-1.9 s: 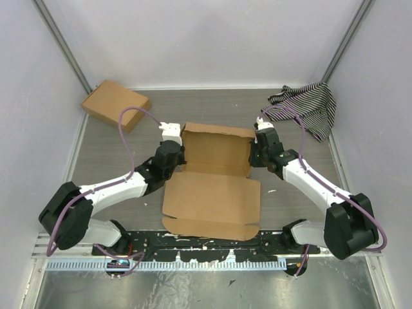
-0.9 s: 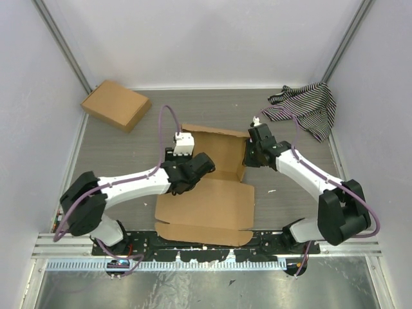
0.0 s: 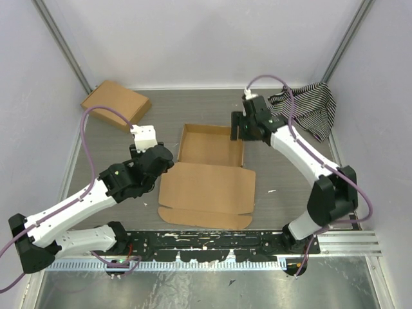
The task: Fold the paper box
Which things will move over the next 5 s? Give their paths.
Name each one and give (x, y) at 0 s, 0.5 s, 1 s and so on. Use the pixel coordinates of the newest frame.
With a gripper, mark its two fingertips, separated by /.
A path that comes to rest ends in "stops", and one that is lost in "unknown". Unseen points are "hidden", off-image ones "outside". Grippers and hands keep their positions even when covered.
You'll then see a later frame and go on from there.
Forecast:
brown cardboard box: (209, 174) (209, 174) (209, 177) (206, 169) (201, 161) (198, 162) (196, 162) (196, 162) (197, 154) (202, 154) (208, 161)
robot's left gripper: (147, 158)/(161, 157) (146, 166)/(159, 165) (146, 170)/(159, 168) (147, 173)/(159, 172) (152, 175)/(163, 173) (155, 177)/(165, 176) (154, 182)/(164, 181) (155, 186)/(166, 184) (155, 187)/(165, 186) (154, 186)/(166, 184) (148, 162)/(166, 157)
robot's right gripper: (232, 137)/(248, 137) (214, 128)/(227, 122) (205, 132)/(215, 125) (228, 142)/(231, 141) (244, 177)/(252, 177) (217, 200)/(233, 198) (231, 148)/(243, 146) (221, 152)/(231, 149) (227, 152)/(229, 152) (236, 165)/(237, 165) (236, 174)/(253, 175)

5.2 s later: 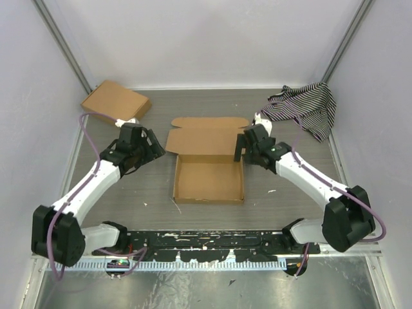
brown cardboard box: (209, 162) (209, 162) (209, 162) (209, 162) (209, 162) (206, 162) (205, 163) (206, 163) (208, 161) (205, 154) (209, 149)
robot's left gripper: (149, 159)/(164, 151) (157, 150)/(169, 143) (164, 144)/(174, 138) (169, 138)/(177, 133) (174, 136)/(182, 133) (178, 136)/(187, 134) (178, 140)/(187, 140) (180, 138)/(180, 138) (176, 135)/(176, 135) (170, 133)/(170, 133) (175, 129)/(175, 129)
robot's right gripper: (239, 156)/(260, 159) (245, 145)/(262, 151) (239, 142)/(253, 148) (240, 136)/(250, 140) (234, 138)/(239, 139) (232, 139)/(238, 140) (227, 142)/(232, 141) (228, 142)/(234, 141) (234, 132)/(242, 132) (237, 130)/(244, 130) (238, 122)/(243, 122)

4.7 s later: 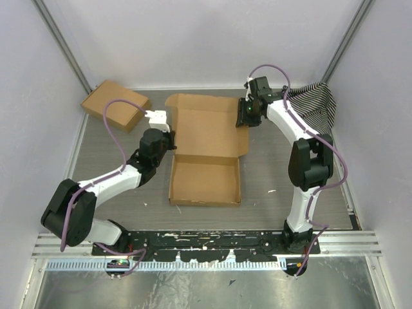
brown cardboard box: (207, 151) (210, 147) (214, 142) (213, 141) (211, 141) (210, 141) (210, 140) (209, 141) (208, 135) (207, 126) (207, 134)
robot's left gripper: (173, 131)/(173, 131) (175, 128)/(175, 128) (162, 116)/(176, 117) (169, 111)/(182, 113) (165, 110)/(178, 112) (172, 104)/(178, 105) (177, 107)/(177, 107) (172, 111)/(172, 111) (172, 108)/(172, 108) (174, 94)/(174, 94) (171, 110)/(171, 110)
robot's right gripper: (236, 126)/(244, 127) (243, 122)/(243, 122) (251, 115)/(251, 115) (250, 119)/(250, 119) (249, 118)/(249, 118) (247, 117)/(247, 117) (243, 114)/(246, 114) (243, 114)/(246, 113) (241, 111)/(242, 111) (241, 99)/(241, 99) (238, 112)/(238, 112)

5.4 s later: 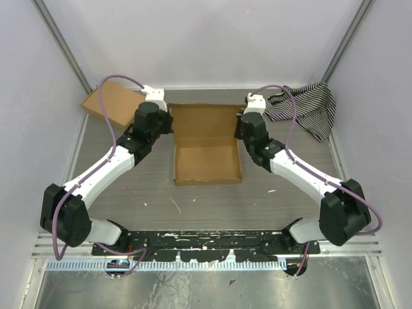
brown cardboard box: (207, 144) (207, 158) (204, 169) (201, 177) (201, 180) (200, 180) (199, 180) (207, 167) (209, 148) stops
robot's left gripper: (172, 118)/(172, 118) (172, 135)/(172, 135) (168, 152)/(169, 152) (154, 169)/(161, 169) (152, 163)/(165, 164) (158, 165)/(171, 165) (167, 170)/(178, 170) (176, 160)/(186, 159) (178, 142)/(191, 141) (166, 141)/(182, 139) (165, 160)/(180, 158)
robot's right gripper: (237, 123)/(240, 123) (232, 148)/(244, 148) (248, 167)/(263, 166) (254, 159)/(271, 162) (239, 158)/(258, 162) (226, 183)/(244, 186) (221, 181)/(236, 183) (227, 155)/(239, 158) (228, 137)/(240, 140) (231, 126)/(246, 129) (235, 159)/(254, 161)

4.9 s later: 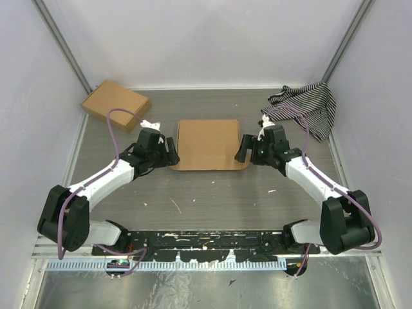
robot's left gripper: (164, 161)/(179, 158) (170, 162)/(184, 160) (170, 164)/(184, 163) (174, 165)/(184, 165) (177, 166)/(185, 165) (177, 165)/(184, 164) (177, 167)/(184, 166) (177, 169)/(184, 168) (174, 169)/(183, 169) (179, 146)/(188, 145) (205, 143)/(213, 143)
robot's right gripper: (236, 157)/(254, 160) (231, 162)/(248, 162) (228, 166)/(247, 166) (225, 167)/(242, 166) (227, 169)/(241, 168) (227, 165)/(240, 164) (227, 167)/(241, 166) (226, 170)/(240, 169) (228, 173)/(242, 172) (237, 171)/(237, 171) (235, 171)/(235, 171)

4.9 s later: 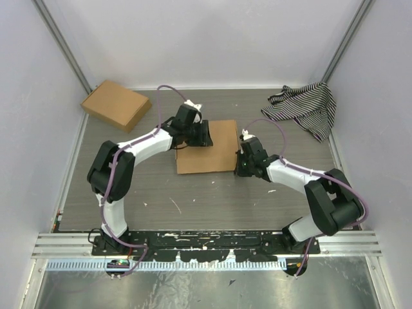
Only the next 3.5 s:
brown cardboard box: (207, 147) (213, 143) (216, 140) (212, 139) (211, 139) (210, 140) stops
robot's left gripper: (203, 144)/(212, 144) (213, 144)/(219, 144) (217, 145)/(222, 146) (204, 148)/(213, 150) (174, 150)/(186, 150) (160, 162)/(172, 162) (155, 169)/(168, 169) (144, 174)/(164, 171)
robot's right gripper: (235, 172)/(235, 172) (226, 162)/(226, 162) (210, 162)/(210, 162) (208, 162)/(208, 162) (226, 123)/(244, 126) (228, 138)/(243, 141) (230, 149)/(244, 152) (246, 145)/(266, 148)

